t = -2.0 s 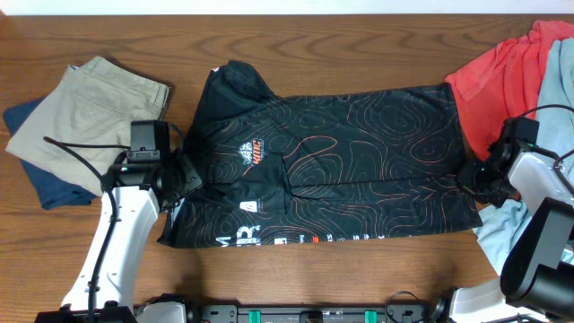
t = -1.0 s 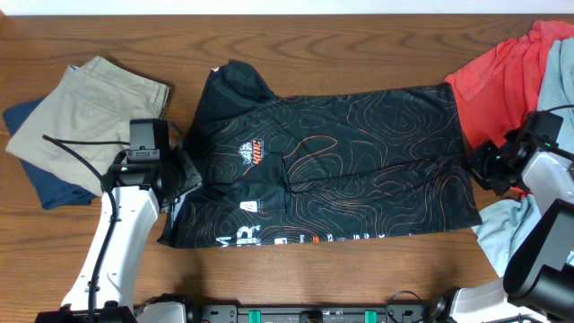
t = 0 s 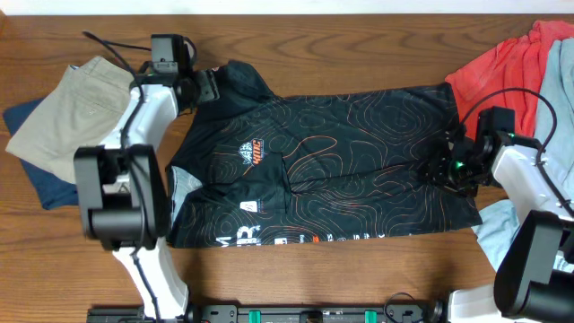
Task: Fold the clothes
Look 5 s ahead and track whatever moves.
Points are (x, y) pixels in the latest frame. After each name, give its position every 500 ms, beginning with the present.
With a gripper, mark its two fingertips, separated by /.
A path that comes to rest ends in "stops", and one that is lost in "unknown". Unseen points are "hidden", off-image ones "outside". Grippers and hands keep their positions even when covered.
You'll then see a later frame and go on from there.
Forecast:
black patterned jersey: (321, 167) (321, 167) (321, 167) (322, 168) (323, 169) (323, 170) (323, 170) (323, 173) (322, 180) (321, 188) (323, 193)
robot's left gripper: (191, 93)/(215, 86) (199, 91)/(223, 85) (235, 92)/(236, 92) (229, 99)/(230, 99) (227, 111)/(228, 110) (227, 111)/(228, 111) (227, 112)/(228, 111) (227, 113)/(228, 112) (224, 112)/(225, 112) (206, 149)/(207, 149) (207, 182)/(208, 182)
robot's right gripper: (419, 179)/(434, 185) (408, 175)/(425, 181) (412, 158)/(431, 163) (435, 114)/(459, 120) (449, 83)/(455, 85) (440, 83)/(452, 87) (435, 85)/(450, 89) (437, 85)/(437, 85) (444, 104)/(444, 104) (473, 141)/(473, 141) (478, 154)/(478, 154)

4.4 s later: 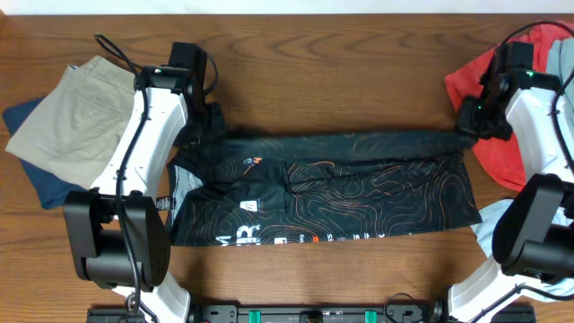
black patterned jersey: (321, 187) (323, 192) (324, 198) (325, 200) (325, 200) (325, 200) (325, 200) (325, 201) (322, 202) stops
robot's left gripper: (208, 140)/(209, 140) (207, 174)/(208, 174) (207, 211)/(208, 210) (195, 214)/(213, 210) (198, 208)/(220, 202) (203, 219)/(225, 213) (204, 231)/(225, 224) (214, 230)/(215, 229) (192, 216)/(193, 216) (175, 219)/(197, 213) (189, 208)/(210, 201)
robot's right gripper: (471, 132)/(471, 132) (477, 153)/(477, 153) (478, 161)/(478, 161) (484, 171)/(490, 173) (473, 171)/(494, 176) (463, 173)/(486, 180) (463, 173)/(486, 180) (463, 174)/(486, 180) (463, 174)/(486, 181) (460, 176)/(487, 183) (448, 188)/(478, 194)

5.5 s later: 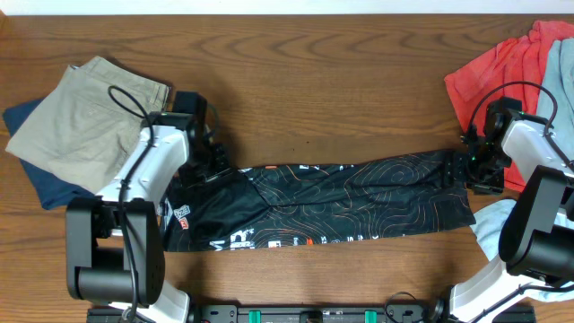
robot's left gripper: (212, 185)/(233, 176) (229, 180)/(250, 172) (238, 179)/(239, 179) (243, 197)/(243, 197) (269, 208)/(270, 208) (247, 188)/(260, 185) (241, 183)/(255, 179) (242, 185)/(251, 183) (257, 200)/(258, 200) (253, 207)/(269, 204) (213, 179)/(231, 172)

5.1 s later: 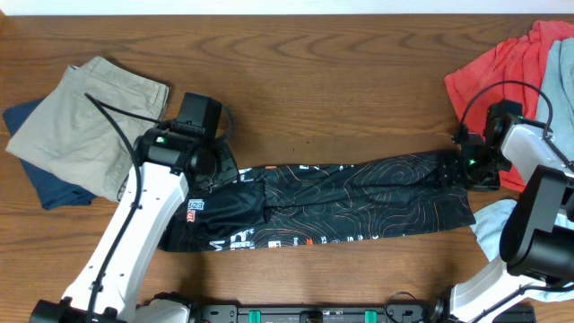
black patterned jersey: (320, 203) (323, 201) (325, 200) (319, 200) (300, 203) (297, 203) stops
robot's right gripper: (437, 186)/(466, 188) (451, 188)/(453, 188) (465, 184)/(465, 184) (449, 174)/(449, 174) (383, 183)/(383, 183) (357, 191)/(357, 191) (339, 191)/(351, 190) (372, 200)/(386, 198) (360, 211)/(371, 209) (360, 228)/(363, 227) (341, 232)/(346, 231)

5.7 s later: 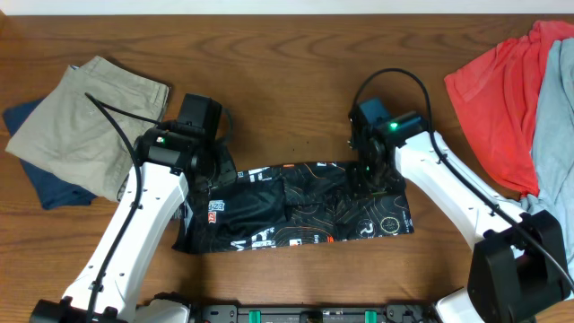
robot's left gripper: (209, 181)/(227, 174) (209, 181)/(227, 175) (209, 181)/(227, 175) (209, 181)/(227, 175) (201, 185)/(225, 177) (179, 204)/(211, 194) (164, 211)/(196, 199) stops
robot's right gripper: (352, 196)/(372, 194) (350, 207)/(372, 207) (354, 206)/(358, 206) (336, 176)/(343, 176) (332, 174)/(345, 173) (379, 183)/(397, 184) (359, 191)/(377, 190) (327, 201)/(345, 200) (326, 200)/(341, 200) (335, 200)/(335, 200) (322, 198)/(322, 198)

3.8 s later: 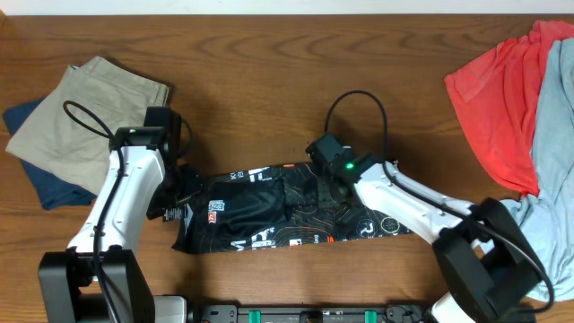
robot's left gripper: (164, 211)/(196, 199) (164, 211)/(196, 198) (164, 211)/(196, 198) (164, 211)/(196, 198) (162, 212)/(200, 198) (164, 212)/(203, 201) (170, 222)/(208, 213) (175, 220)/(211, 211) (184, 217)/(212, 209) (181, 215)/(212, 207) (181, 208)/(212, 200)
robot's right gripper: (326, 199)/(343, 199) (334, 200)/(335, 200) (329, 200)/(329, 200) (311, 199)/(313, 199) (331, 196)/(348, 194) (365, 184)/(387, 185) stops

